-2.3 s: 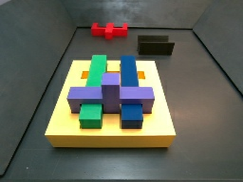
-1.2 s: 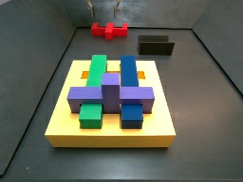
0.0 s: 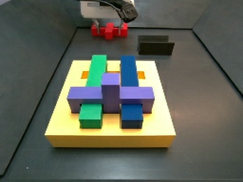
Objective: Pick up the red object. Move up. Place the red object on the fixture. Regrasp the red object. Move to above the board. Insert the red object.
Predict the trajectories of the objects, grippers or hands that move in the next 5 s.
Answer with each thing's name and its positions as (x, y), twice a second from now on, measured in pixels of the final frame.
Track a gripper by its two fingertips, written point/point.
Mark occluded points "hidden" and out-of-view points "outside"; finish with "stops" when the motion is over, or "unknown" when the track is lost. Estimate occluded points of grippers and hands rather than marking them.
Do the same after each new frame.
red three-pronged block: (109, 31) (109, 31) (110, 32) (110, 30) (110, 27) (109, 23) (111, 21) (123, 17) (135, 14) (143, 13) (149, 15)
robot gripper: (99, 34)/(120, 35) (104, 36)/(114, 36) (105, 36)/(114, 37) (105, 35)/(114, 36) (104, 31)/(114, 32) (104, 27)/(113, 28) (105, 25)/(115, 26) (117, 20)/(128, 20) (129, 16)/(141, 16) (137, 13)/(150, 13) (144, 12)/(157, 12)

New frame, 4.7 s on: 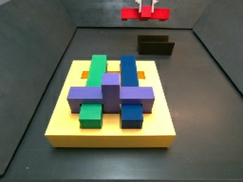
red three-pronged block: (145, 14) (151, 17) (155, 23) (157, 30) (154, 34) (151, 38) stops
robot gripper: (140, 13)/(153, 13) (146, 13)/(159, 13) (151, 17)/(164, 17) (153, 24)/(165, 24) (148, 28)/(163, 28) (143, 29)/(169, 30) (145, 30)/(172, 30) (146, 33)/(173, 31) (145, 34)/(172, 32) (145, 34)/(171, 32) (144, 34)/(170, 33)

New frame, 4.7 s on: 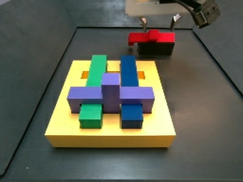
robot gripper: (145, 33)/(171, 32) (143, 34)/(169, 33) (143, 34)/(168, 34) (144, 35)/(169, 35) (144, 36)/(169, 36) (141, 37)/(166, 37) (139, 37)/(164, 37) (139, 37)/(163, 37) (142, 36)/(159, 36) (144, 35)/(156, 35) (145, 34)/(157, 34)

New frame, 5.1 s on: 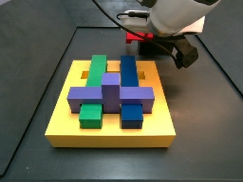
red three-pronged block: (150, 36) (150, 29) (150, 25) hidden hidden hidden (126, 2) (120, 14) (114, 32) (112, 42) (112, 44)
robot gripper: (145, 34)/(157, 34) (145, 27)/(157, 27) (145, 23)/(157, 23) outside outside outside outside (108, 5)/(130, 6) (105, 20)/(125, 21) (102, 33)/(122, 34) (103, 34)/(123, 35)

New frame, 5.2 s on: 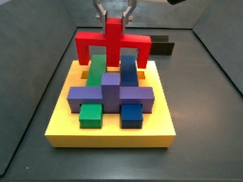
red three-pronged block: (113, 43) (115, 44) (115, 44) (114, 44) (113, 50) (113, 55) (113, 56) (115, 57) (115, 56) (114, 60) (114, 66)
robot gripper: (104, 34)/(123, 35) (106, 34)/(126, 35) (105, 35)/(125, 35) (105, 35)/(124, 36) (105, 41)/(123, 42) (105, 46)/(123, 47) (105, 47)/(123, 48) (106, 48)/(125, 49) (106, 48)/(124, 49) (106, 52)/(124, 53) (105, 58)/(123, 59)

